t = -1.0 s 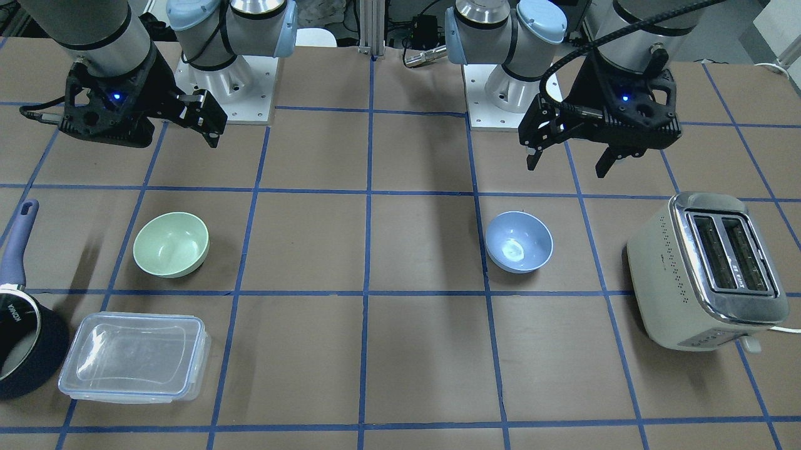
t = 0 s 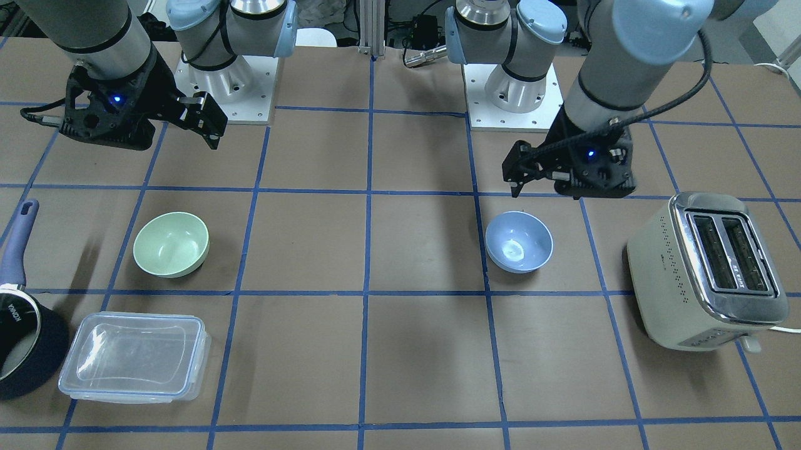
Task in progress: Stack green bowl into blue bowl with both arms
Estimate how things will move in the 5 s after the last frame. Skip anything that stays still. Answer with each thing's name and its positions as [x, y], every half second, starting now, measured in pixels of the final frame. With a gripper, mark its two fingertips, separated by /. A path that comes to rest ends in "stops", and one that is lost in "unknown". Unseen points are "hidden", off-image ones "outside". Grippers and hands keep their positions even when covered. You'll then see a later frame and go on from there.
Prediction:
green bowl: [171, 245] [171, 245] [171, 245] [171, 245] [171, 245] [166, 242] [154, 234] [192, 238] [251, 247] [310, 256] [339, 263]
blue bowl: [518, 243] [518, 243] [511, 243] [487, 246] [462, 249] [431, 259] [390, 279] [377, 286] stops
robot's left gripper: [571, 194]/[516, 192] [515, 224]/[470, 220] [497, 232]/[461, 228] [477, 242]/[467, 242] [455, 251]/[453, 251] [384, 254]/[381, 254] [346, 285]/[343, 285] [351, 289]/[332, 290] [443, 283]/[389, 281] [575, 228]/[515, 225] [593, 173]/[532, 168]
robot's right gripper: [215, 145]/[156, 137] [184, 174]/[125, 170] [120, 216]/[66, 219] [133, 241]/[85, 246] [155, 244]/[112, 251] [149, 247]/[142, 248] [136, 240]/[134, 240] [115, 240]/[113, 241] [147, 256]/[144, 256] [264, 262]/[261, 263] [339, 273]/[337, 273]

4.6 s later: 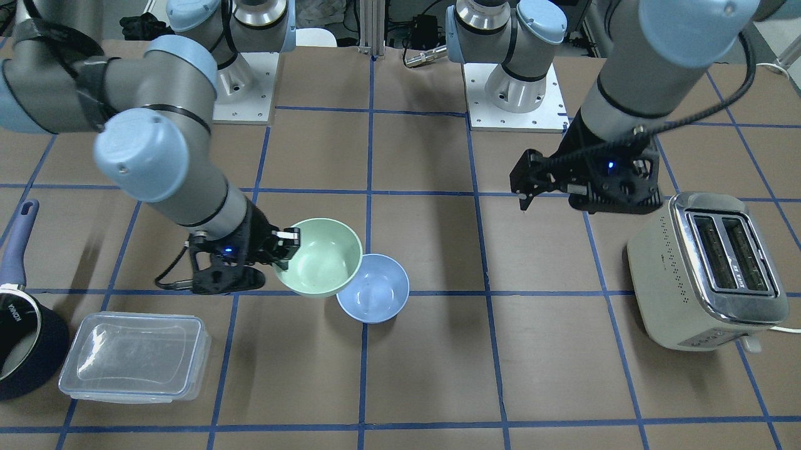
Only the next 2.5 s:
green bowl: [318, 257] [343, 264] [367, 271] [374, 276] [373, 280] [372, 284]
robot's left gripper: [583, 215]/[521, 212] [593, 172]/[531, 166] [592, 174]/[531, 167] [592, 175]/[530, 169] [596, 173]/[533, 167] [609, 174]/[543, 169]
robot's right gripper: [280, 264]/[278, 264] [341, 273]/[339, 274] [342, 273]/[339, 273] [353, 274]/[327, 276] [297, 246]/[245, 245] [223, 157]/[164, 151]

